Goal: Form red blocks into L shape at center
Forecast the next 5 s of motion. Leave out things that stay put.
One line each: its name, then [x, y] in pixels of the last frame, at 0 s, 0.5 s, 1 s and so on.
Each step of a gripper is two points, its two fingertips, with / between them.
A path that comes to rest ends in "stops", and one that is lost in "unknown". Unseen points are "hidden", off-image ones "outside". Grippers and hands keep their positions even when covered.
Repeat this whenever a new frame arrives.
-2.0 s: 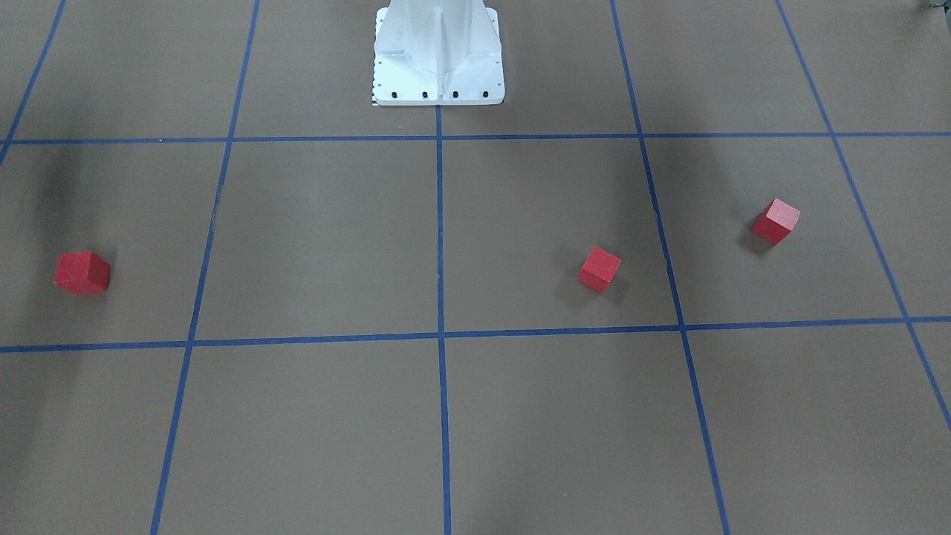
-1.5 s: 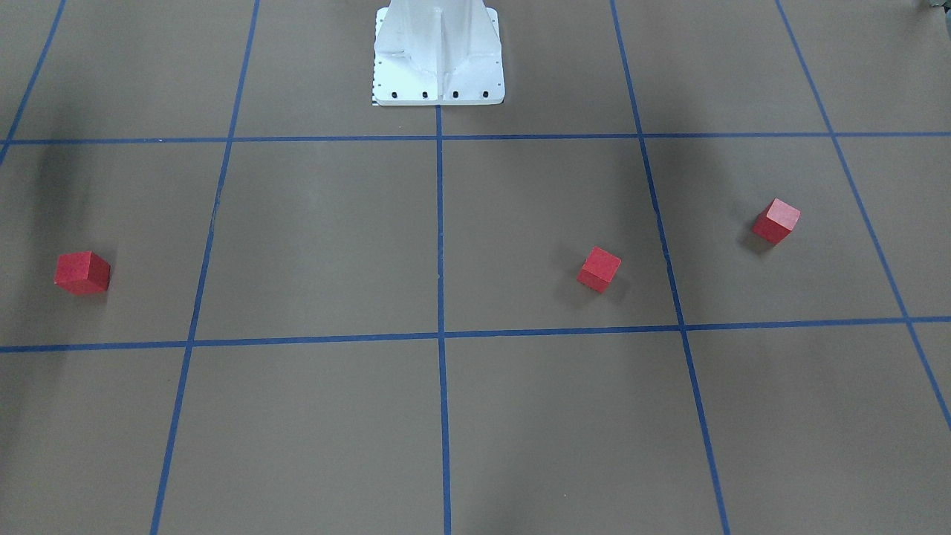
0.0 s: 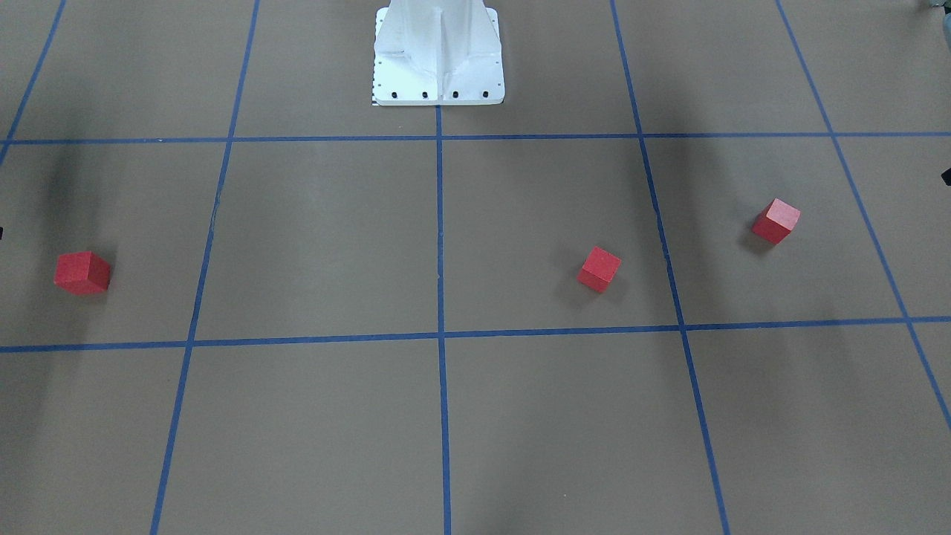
red cube: [82, 272] [82, 272] [82, 272] [82, 272] [82, 272] [82, 272] [94, 273] [142, 268] [294, 240] [408, 219] [422, 215]
robot's right gripper: outside [44, 242]/outside [79, 258]/[20, 271] [94, 267]/[36, 278] [100, 267]/[42, 278] [107, 268]/[51, 278] [101, 272]/[69, 278] [161, 267]/[128, 271] [340, 239]/[309, 241] [437, 212]/[408, 214] [457, 207]/[428, 208]

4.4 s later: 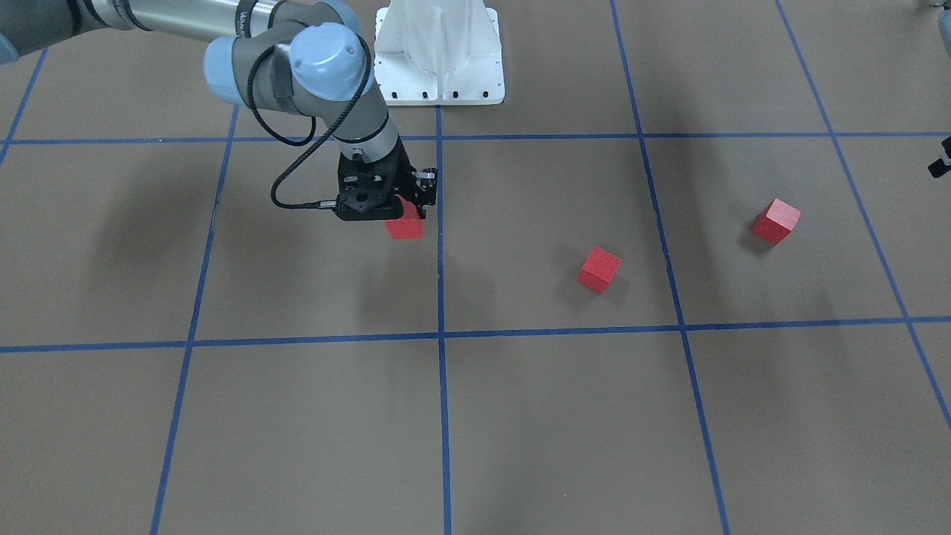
red cube: [404, 220] [418, 216] [432, 211] [438, 210] stops
robot's left gripper: outside/[934, 174] outside/[933, 174] outside/[931, 173] outside/[928, 172] outside/[928, 172] outside/[928, 172] outside/[928, 172] outside/[922, 177] [827, 203]/[789, 211] [673, 215]/[640, 237] [613, 232]/[585, 263]
robot's right gripper: [421, 217]/[391, 218] [456, 207]/[427, 209] [455, 208]/[427, 209] [454, 209]/[426, 210] [453, 209]/[426, 210] [455, 210]/[427, 211] [457, 210]/[427, 211] [467, 202]/[418, 205] [417, 193]/[363, 194] [343, 210]/[287, 212] [326, 216]/[270, 217]

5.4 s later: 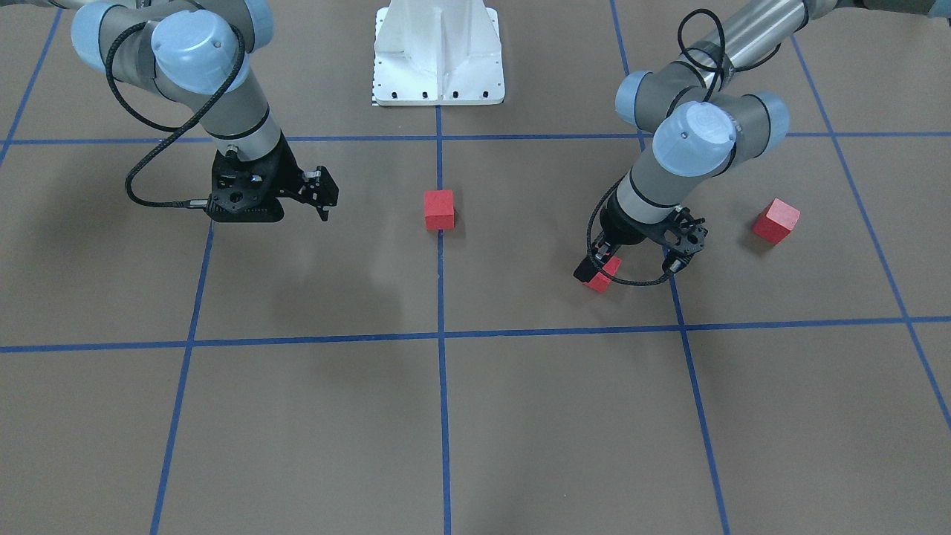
red cube: [599, 269] [584, 269] [570, 269] [556, 269] [504, 259] [453, 250] [432, 244] [435, 242] stops
robot's left gripper: [605, 245]/[579, 279] [613, 247]/[588, 282] [605, 260]/[588, 284] [565, 260]/[546, 277] [505, 238]/[478, 249] [450, 240]/[420, 244] [442, 242]/[412, 244] [446, 240]/[417, 243] stops
robot's right gripper: [325, 218]/[268, 218] [324, 218]/[268, 219] [325, 218]/[268, 218] [323, 219]/[267, 219] [307, 224]/[249, 224] [288, 227]/[229, 227] [283, 229]/[224, 228] stops

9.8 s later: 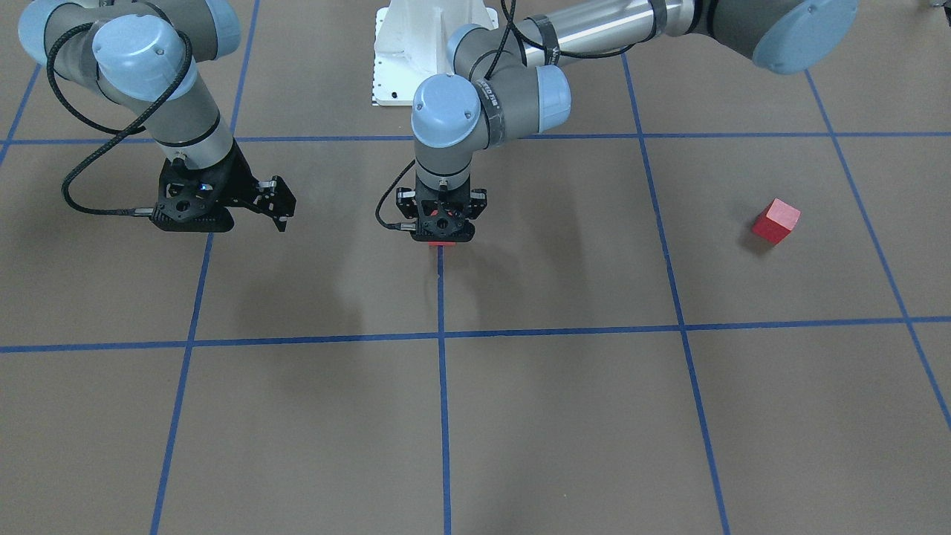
robot's left gripper: [454, 226]/[425, 226] [452, 222]/[422, 222] [462, 220]/[411, 220] [512, 220]/[461, 218] [658, 205]/[607, 197] [786, 207]/[732, 192] [798, 213]/[749, 191] [800, 219]/[753, 198] [799, 226]/[752, 205] [798, 231]/[751, 211] [793, 236]/[751, 218]

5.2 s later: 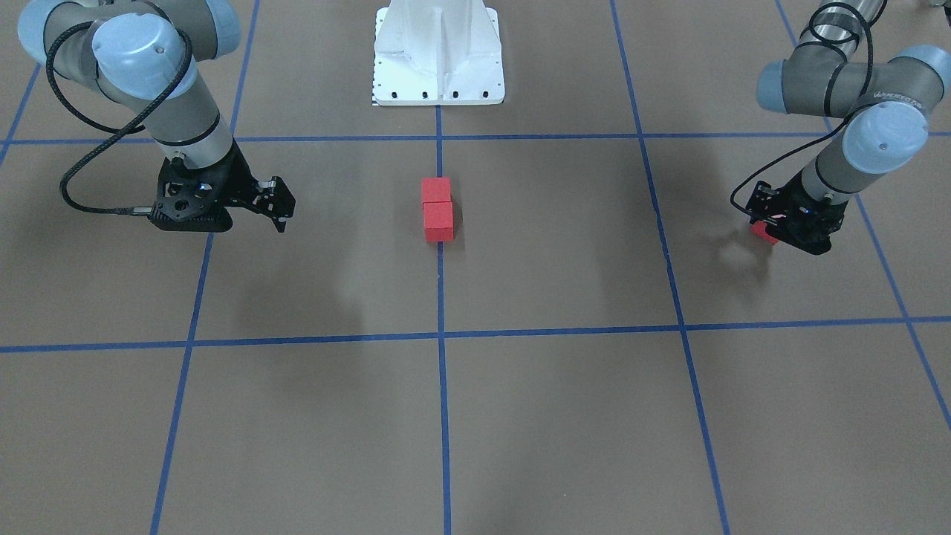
red cube: [773, 223] [766, 219] [751, 214] [645, 201] [551, 195] [510, 224] [489, 236] [485, 230] [481, 222] [476, 216] [474, 213]
robot's left gripper: [789, 237]/[752, 221] [790, 243]/[760, 232] [774, 221]/[740, 220] [682, 198]/[655, 210] [567, 193]/[548, 214] [516, 216]/[514, 243] [500, 224]/[505, 251] [491, 218]/[497, 245] [492, 210]/[498, 236] [485, 202]/[491, 228] [481, 203]/[488, 228]
robot's right gripper: [281, 229]/[223, 228] [281, 229]/[223, 228] [279, 230]/[220, 229] [272, 234]/[213, 232] [244, 244]/[184, 239] [232, 247]/[173, 240] stops

